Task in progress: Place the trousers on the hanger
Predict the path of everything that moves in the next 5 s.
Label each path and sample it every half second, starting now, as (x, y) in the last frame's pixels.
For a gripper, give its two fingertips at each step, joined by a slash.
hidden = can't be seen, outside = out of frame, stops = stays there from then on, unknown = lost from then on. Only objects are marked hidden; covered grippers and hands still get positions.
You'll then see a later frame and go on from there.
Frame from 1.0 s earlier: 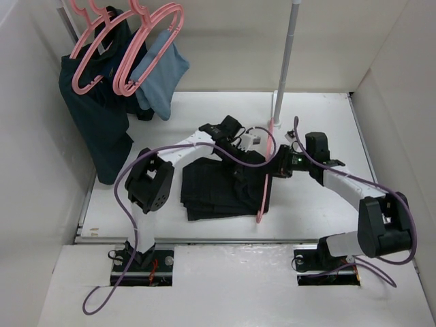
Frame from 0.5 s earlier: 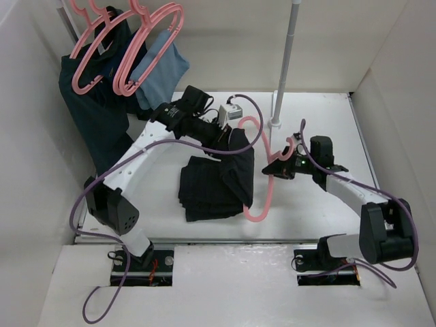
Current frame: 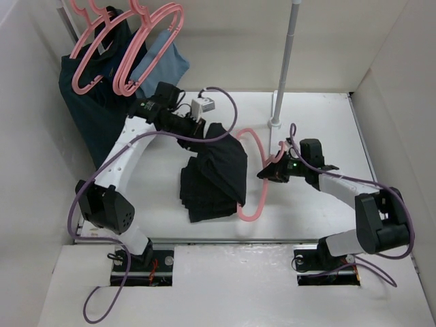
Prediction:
black trousers: (215, 176) (218, 181) (227, 169) (228, 162) (224, 163) (227, 156) (213, 132) (209, 124) (207, 113) (207, 104) (228, 86)
pink plastic hanger: (256, 174) (254, 165) (243, 147) (234, 135) (228, 135) (221, 128) (217, 102) (214, 91) (211, 82) (208, 71) (216, 53)
robot's left gripper: (206, 151)/(207, 151) (181, 187)/(186, 195) (204, 136)/(212, 161) (230, 149)/(239, 169) (232, 157)/(239, 167) (224, 159)/(226, 161) (217, 118)/(219, 118) (220, 111)/(221, 111) (216, 104)/(218, 104) (212, 93)/(213, 92) (216, 76)/(215, 75)
robot's right gripper: (258, 176)/(259, 177) (258, 163)/(259, 164) (238, 144)/(240, 144) (227, 132)/(229, 133) (221, 132)/(223, 133) (213, 126)/(220, 129) (226, 113)/(244, 115) (210, 150)/(231, 137) (212, 117)/(212, 117) (204, 108)/(221, 102) (231, 110)/(257, 104)

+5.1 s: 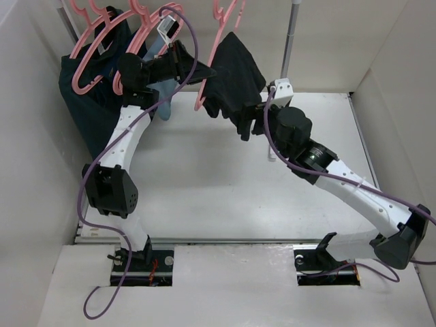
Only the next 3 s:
black trousers: (234, 81) (208, 71) (193, 71) (195, 77) stops
pink plastic hanger: (219, 49) (198, 43) (182, 41) stops
robot's left gripper: (216, 72)/(215, 71) (204, 57)/(204, 55) (191, 59)/(192, 56) (185, 70)/(193, 65) (155, 89)/(180, 90) (135, 158)/(163, 163) (139, 160)/(165, 162)
robot's right gripper: (235, 112)/(261, 106) (236, 119)/(262, 114) (237, 121)/(262, 116) (240, 124)/(265, 119) (242, 130)/(267, 125) (254, 160)/(277, 158) (265, 163)/(287, 164)

